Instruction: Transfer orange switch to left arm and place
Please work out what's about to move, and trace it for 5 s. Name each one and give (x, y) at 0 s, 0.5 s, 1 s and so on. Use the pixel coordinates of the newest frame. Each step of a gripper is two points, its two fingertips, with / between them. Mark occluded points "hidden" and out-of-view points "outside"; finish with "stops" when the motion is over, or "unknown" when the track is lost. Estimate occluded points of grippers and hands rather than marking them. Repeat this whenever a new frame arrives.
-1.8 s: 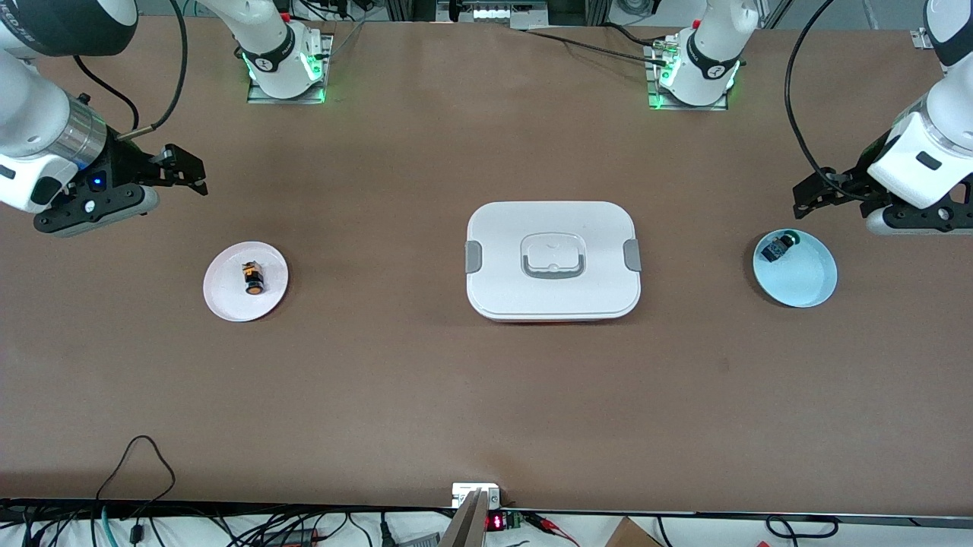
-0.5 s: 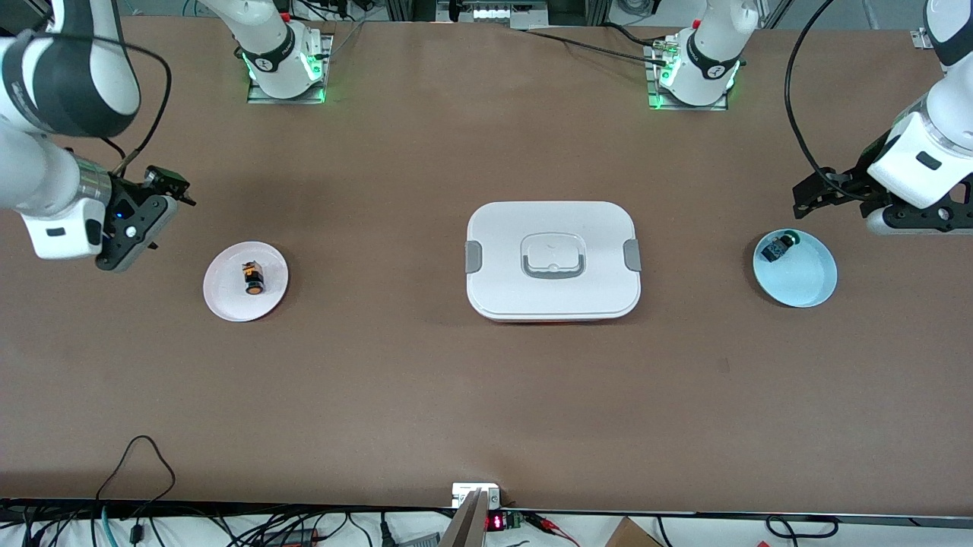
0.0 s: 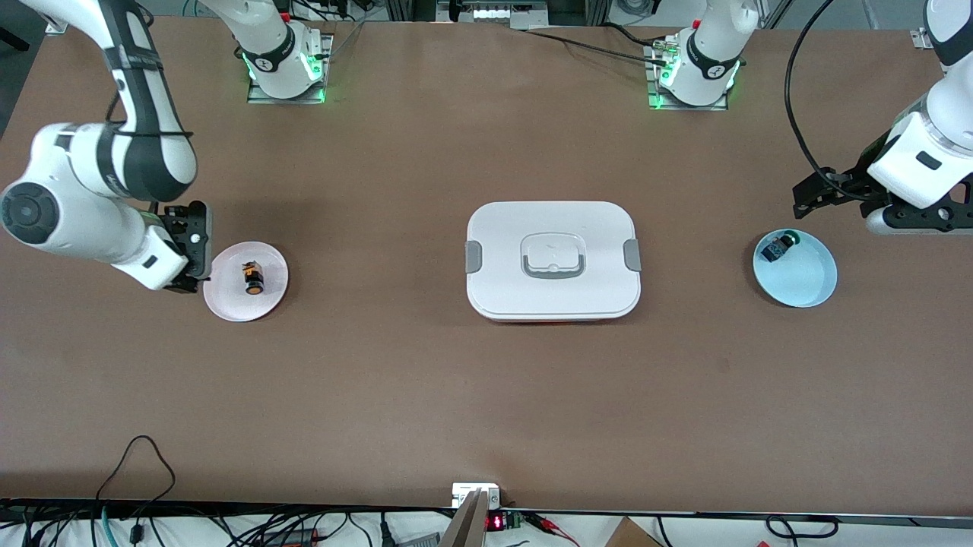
orange and black switch: (252, 278) (252, 278) (252, 278) (252, 278) (252, 278) (252, 278) (252, 278) (252, 278) (261, 277) (335, 253) (411, 230)
robot's right gripper: (204, 278)/(206, 234) (238, 297)/(229, 260) (251, 294)/(240, 259) (253, 291)/(244, 256) (253, 291)/(245, 256) (255, 292)/(248, 257) (256, 292)/(250, 260) (257, 291)/(252, 264) (262, 292)/(258, 264) (317, 277)/(316, 244) (416, 246)/(422, 210)

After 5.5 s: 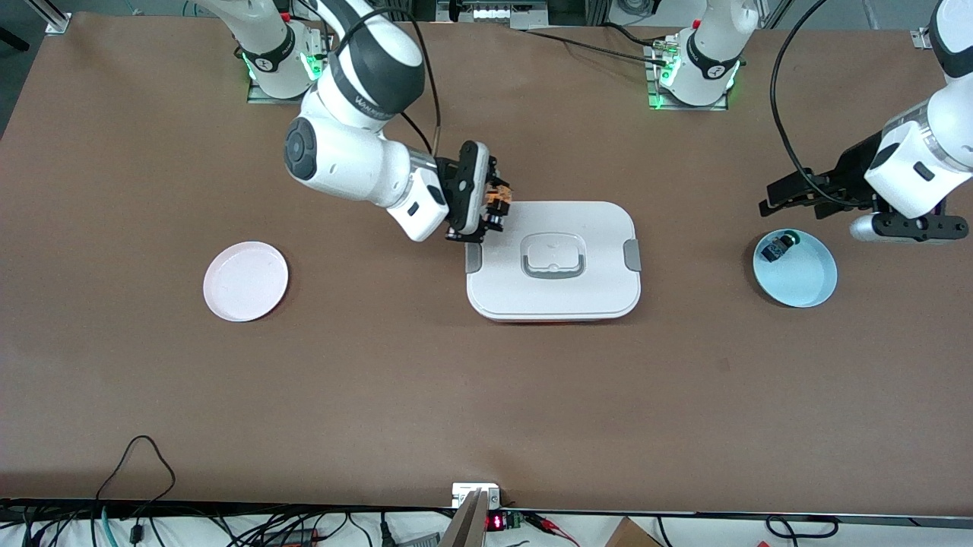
orange and black switch: (497, 207) (541, 196) (571, 183) (586, 179) (588, 179) (588, 184) (587, 188) (589, 189) (610, 194) (656, 211) (721, 229)
robot's left gripper: (761, 210)/(811, 213) (718, 180)/(745, 185) (697, 174)/(697, 179) (622, 187)/(615, 201) (603, 185)/(592, 194) (587, 180)/(579, 184) (580, 178)/(577, 180) (584, 179)/(580, 180) (600, 181)/(598, 185) (649, 197)/(655, 204) (710, 215)/(721, 226)
robot's right gripper: (500, 228)/(506, 189) (544, 224)/(554, 179) (577, 211)/(586, 163) (589, 207)/(599, 160) (592, 206)/(602, 159) (590, 212)/(600, 166) (592, 215)/(601, 169) (582, 227)/(594, 168) (554, 242)/(568, 178) (523, 232)/(532, 165) (396, 204)/(404, 139)

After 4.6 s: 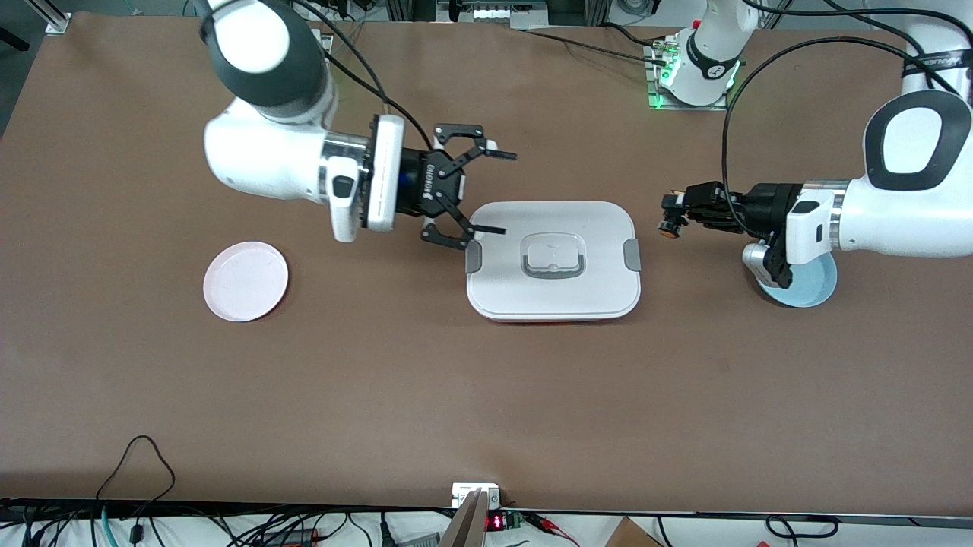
orange and black switch: (670, 217) (739, 233) hidden hidden (812, 280) (804, 279) stops
robot's left gripper: (665, 202)/(673, 210) (731, 219)/(743, 230) (798, 233)/(809, 247) (822, 266)/(828, 281) (814, 272)/(818, 287) (805, 273)/(808, 287) (803, 266)/(807, 288) (817, 253)/(821, 292) (838, 237)/(843, 283) (824, 210)/(851, 255) (795, 212)/(845, 242)
robot's right gripper: (503, 228)/(513, 160) (344, 207)/(353, 145) (219, 223)/(251, 184) (165, 206)/(215, 184) (145, 198)/(202, 178) (140, 203)/(200, 184) (137, 211)/(196, 195) (127, 213)/(185, 198) (141, 205)/(198, 193) stops

